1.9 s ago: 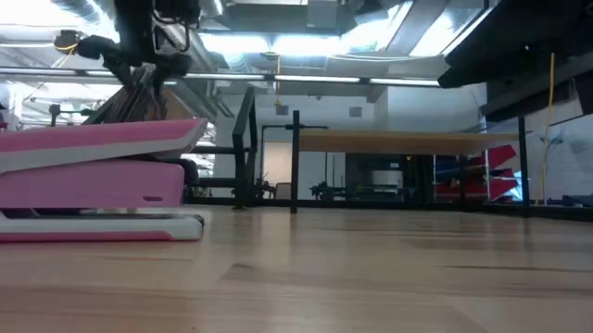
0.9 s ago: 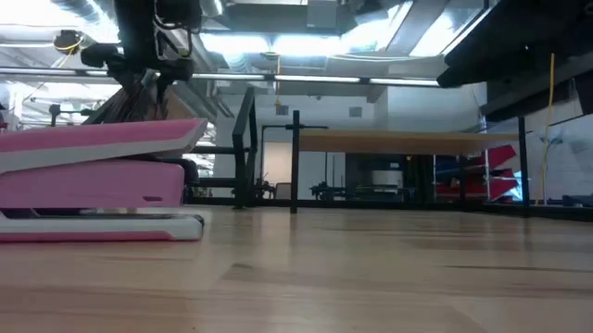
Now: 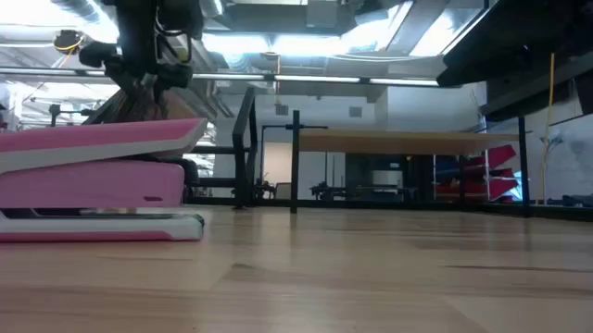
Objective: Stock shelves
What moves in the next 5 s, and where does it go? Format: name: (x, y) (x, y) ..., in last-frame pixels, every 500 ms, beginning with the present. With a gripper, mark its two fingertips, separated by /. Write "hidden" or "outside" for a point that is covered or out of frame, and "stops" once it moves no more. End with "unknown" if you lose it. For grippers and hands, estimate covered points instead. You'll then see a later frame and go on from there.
Conan comic book with dark green and tan cover: (163, 135) (167, 135) (170, 135) (170, 135) (170, 135) (170, 135) (170, 135) (171, 134) (174, 128) (189, 96) (222, 28)
left gripper: (133, 97)/(157, 103) (137, 104)/(160, 112) (157, 91)/(181, 93) (173, 96)/(194, 100) (189, 101)/(206, 106) (202, 106)/(217, 112) (195, 103)/(211, 113) (186, 108)/(203, 117) (191, 108)/(202, 113) (197, 106)/(202, 109) outside
right gripper: (436, 80)/(441, 86) (436, 80)/(441, 86) (436, 80)/(441, 86) (430, 82)/(434, 88) (423, 84)/(428, 90) (418, 85)/(423, 92) (417, 85)/(422, 92) (418, 85)/(422, 92) (416, 81)/(420, 88) (414, 75)/(418, 82) (412, 67)/(416, 73)

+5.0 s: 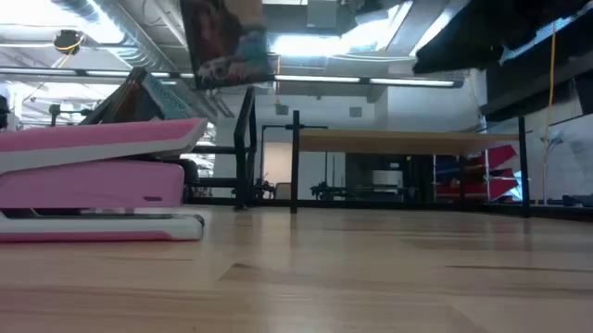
Conan comic book with dark green and tan cover: (222, 28) (283, 93) (345, 158) (378, 201) (396, 228) (387, 220) stops
left gripper: outside outside (271, 134)/(292, 113) (228, 126)/(279, 105) (177, 108)/(263, 84) (136, 56)/(231, 27) (111, 15)/(153, 0) outside outside outside (146, 88)/(165, 88)
right gripper: (412, 67)/(416, 73) (433, 54)/(437, 60) (453, 41)/(457, 47) (450, 104)/(456, 110) (435, 179)/(443, 185) (401, 200)/(408, 206) (386, 138)/(392, 149) (378, 153)/(386, 163) (376, 157)/(383, 167) stops

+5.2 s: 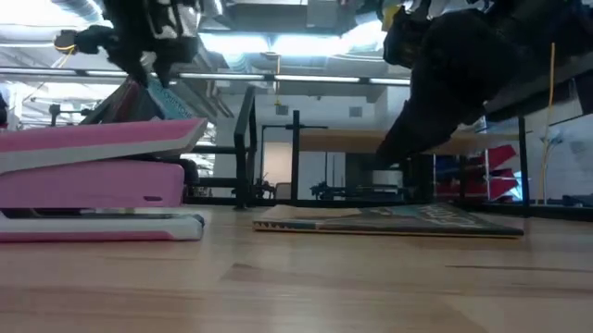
comic book with teal cover: (159, 132) (161, 132) (165, 133) (183, 144) (194, 179) (195, 180) stops
left gripper: (146, 88)/(165, 88) (130, 94)/(150, 97) (125, 99)/(146, 101) (140, 99)/(165, 100) (150, 101)/(172, 103) (158, 122)/(179, 125) (165, 143)/(187, 147) (174, 155)/(194, 160) (185, 134)/(202, 137) (189, 152)/(202, 154) (198, 176)/(207, 178)
right gripper: (374, 155)/(382, 166) (374, 155)/(382, 165) (374, 154)/(382, 165) (374, 154)/(382, 165) (374, 154)/(381, 164) (371, 151)/(378, 162) (369, 148)/(376, 160) (361, 144)/(367, 156) (333, 136)/(337, 147) (306, 112)/(306, 127) (305, 119)/(307, 132)

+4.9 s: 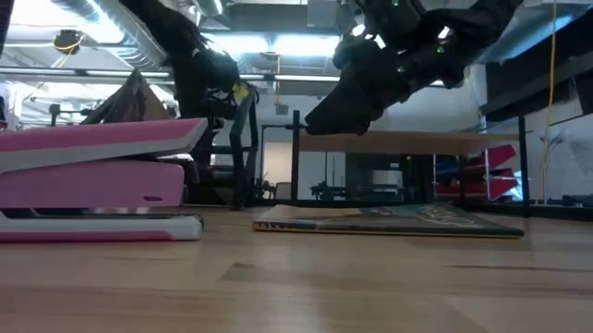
comic book with teal cover: (197, 182) (197, 182) (194, 181) (192, 180) (199, 182) (204, 183) (204, 183) (205, 183) (210, 183) (214, 183) (219, 181)
comic book with reddish-brown cover: (133, 130) (133, 130) (135, 128) (136, 127) (138, 126) (139, 125) (140, 124) (142, 123) (148, 124) (155, 127) (162, 129)
black metal book rack: (170, 148) (170, 148) (170, 146) (170, 142) (171, 141) (171, 141) (171, 141) (173, 140) (181, 141) (190, 142) (196, 144)
left gripper: (198, 176)/(208, 178) (197, 176)/(207, 178) (193, 171)/(202, 173) (189, 166)/(198, 168) (188, 146)/(200, 149) (187, 141)/(201, 144) (185, 160)/(202, 162) (186, 171)/(206, 173) (197, 177)/(212, 178) (205, 180)/(216, 180) (215, 179)/(226, 179)

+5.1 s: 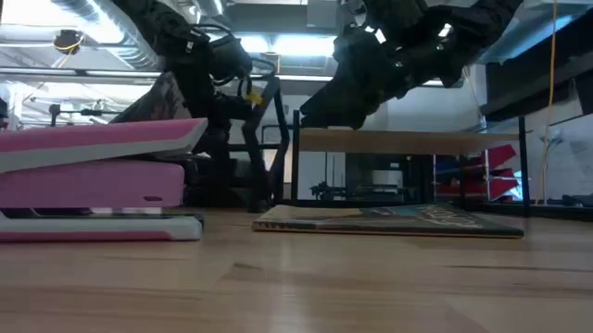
comic book with teal cover: (221, 180) (221, 180) (222, 178) (219, 166) (217, 169) (215, 176) (214, 181) stops
comic book with reddish-brown cover: (163, 130) (163, 130) (164, 130) (156, 127) (145, 120) (139, 116) stops
black metal book rack: (197, 144) (197, 144) (199, 143) (193, 143) (184, 141) (179, 139) (177, 139) stops
left gripper: (218, 179)/(229, 179) (216, 179)/(227, 179) (212, 179)/(223, 179) (204, 153)/(217, 154) (199, 156)/(215, 156) (195, 161)/(216, 163) (189, 156)/(217, 161) (182, 139)/(211, 143) (174, 102)/(194, 104) (167, 65)/(177, 65) (152, 61)/(165, 61)

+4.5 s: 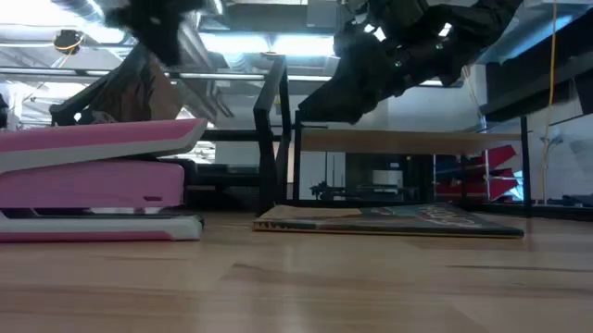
Conan comic book with dark green and tan cover: (389, 220) (389, 220) (389, 220) (390, 220) (395, 221) (400, 221) (414, 223) stops
comic book with teal cover: (213, 185) (213, 185) (213, 185) (214, 186) (216, 189) (218, 192) (220, 199) (220, 207) stops
comic book with reddish-brown cover: (136, 115) (136, 115) (136, 115) (137, 115) (144, 116) (150, 117) (153, 115) (155, 115) (193, 76) (232, 37) (266, 11)
black metal book rack: (174, 138) (174, 138) (174, 138) (175, 138) (181, 138) (187, 138) stops
wooden shelf with black frame: (412, 164) (412, 164) (412, 164) (413, 164) (419, 164) (425, 164) stops
left gripper: (167, 65)/(177, 65) (152, 61)/(165, 61) (137, 58)/(153, 58) (133, 59)/(151, 60) (144, 64)/(157, 65) (156, 69)/(162, 69) (161, 57)/(169, 57) (162, 56)/(170, 56) outside outside outside
right gripper: (298, 105)/(300, 119) (297, 103)/(299, 116) (296, 100)/(299, 112) (296, 98)/(298, 110) (296, 99)/(298, 111) (296, 99)/(298, 112) (296, 99)/(298, 112) (296, 99)/(298, 112) (302, 69)/(334, 93) (309, 38)/(369, 74) (321, 10)/(408, 57)

